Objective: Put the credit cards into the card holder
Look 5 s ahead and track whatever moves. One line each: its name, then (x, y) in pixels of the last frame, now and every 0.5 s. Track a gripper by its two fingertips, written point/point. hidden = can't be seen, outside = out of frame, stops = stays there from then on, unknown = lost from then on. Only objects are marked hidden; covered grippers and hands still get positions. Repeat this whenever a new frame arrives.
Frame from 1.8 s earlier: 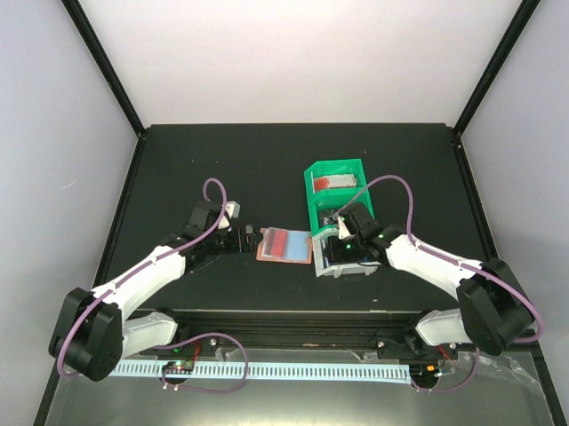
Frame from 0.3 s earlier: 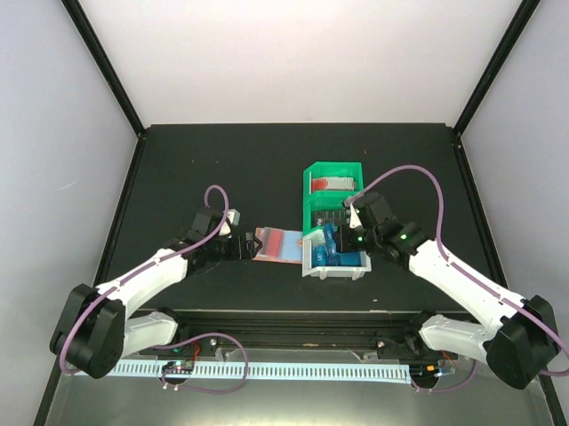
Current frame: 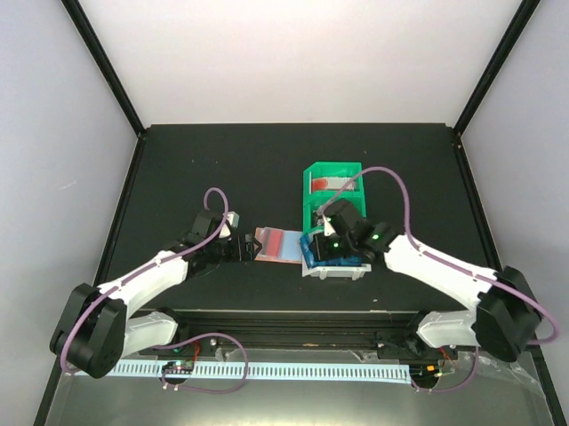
blue credit card: (308, 248) (310, 249) (304, 247) (295, 245) (288, 244) (288, 245) (288, 244) (287, 243) (285, 240) stops
right gripper: (309, 245)/(313, 248) (309, 248)/(312, 251) (305, 246)/(308, 249) (296, 244)/(298, 248) (290, 243)/(292, 248) stops

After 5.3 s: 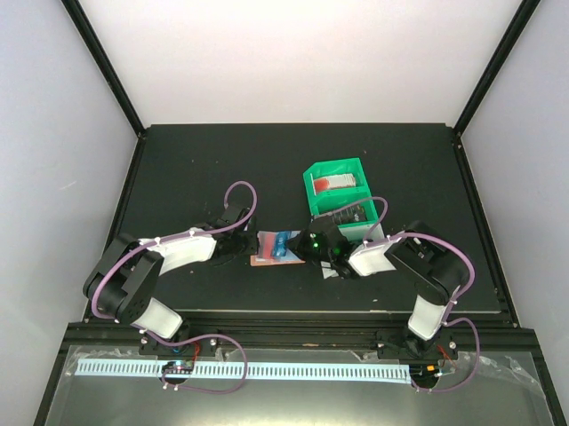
blue credit card: (281, 244) (280, 248) (270, 246) (270, 246) (269, 246) (269, 246) (269, 246) (269, 246) (268, 246) (264, 247) (264, 249)
right gripper: (285, 242)/(287, 247) (285, 248)/(287, 251) (274, 243)/(276, 247) (271, 242)/(273, 246) (269, 241)/(271, 246) (268, 240)/(270, 245) (276, 242)/(280, 246) (282, 243)/(288, 245) (285, 244)/(294, 242) (282, 239)/(292, 238) (265, 238)/(268, 243)

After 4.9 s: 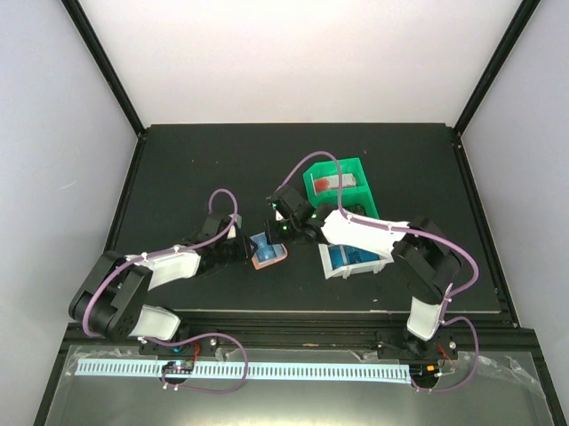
salmon pink card holder: (268, 249) (265, 251) (265, 251) (265, 250) (264, 251) (259, 251) (257, 252) (256, 252) (257, 249) (263, 245) (282, 238)
left gripper: (258, 245)/(255, 251) (254, 248)/(252, 254) (250, 252)/(249, 258) (246, 257)/(245, 263) (248, 256)/(247, 263) (248, 254)/(246, 261) (246, 254)/(244, 260) (245, 254)/(244, 260) (246, 255)/(245, 261) (247, 255)/(246, 262) (238, 246)/(236, 257)
right gripper: (268, 238)/(270, 243) (250, 238)/(253, 242) (259, 239)/(262, 244) (267, 241)/(270, 246) (263, 245)/(265, 249) (257, 247)/(259, 251) (254, 249)/(256, 253) (254, 250)/(256, 254) (255, 245)/(256, 249) (261, 241)/(263, 246) (278, 246)/(286, 245)

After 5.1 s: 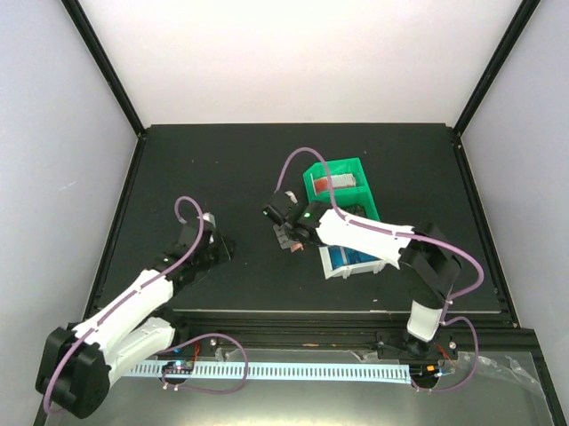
salmon pink card holder: (288, 236) (273, 255) (270, 260) stops
left gripper: (235, 242)/(232, 255) (206, 204)/(211, 222) (210, 208)/(215, 226) (231, 234)/(236, 246) (255, 254)/(254, 258) (257, 256)/(257, 260) stops
right gripper: (284, 248)/(294, 245) (259, 274)/(270, 271) (256, 276)/(267, 270) (274, 260)/(285, 255) (282, 256)/(290, 252) (279, 256)/(286, 253) (278, 259)/(285, 256) (276, 263)/(283, 259) (275, 266)/(282, 262) (274, 267)/(281, 264) (270, 269)/(278, 265)

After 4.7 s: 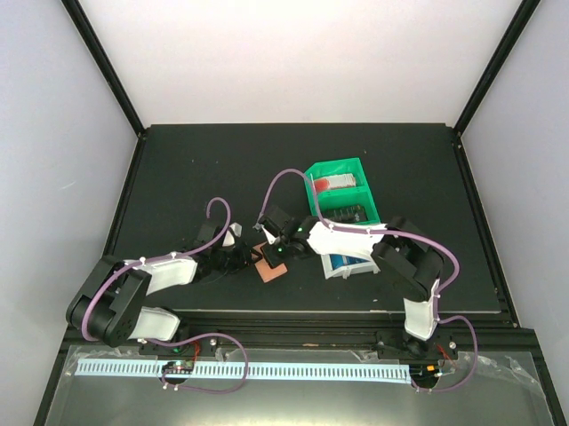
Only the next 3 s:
left gripper: (262, 255)/(261, 259) (261, 255)/(260, 260) (260, 256)/(259, 260) (259, 254)/(258, 259) (245, 229)/(243, 244) (206, 213)/(208, 239) (176, 207)/(182, 239)
right gripper: (272, 268)/(279, 264) (269, 270)/(276, 266) (268, 272)/(276, 268) (275, 270)/(282, 268) (295, 243)/(301, 258) (373, 221)/(370, 250) (437, 211)/(426, 247)

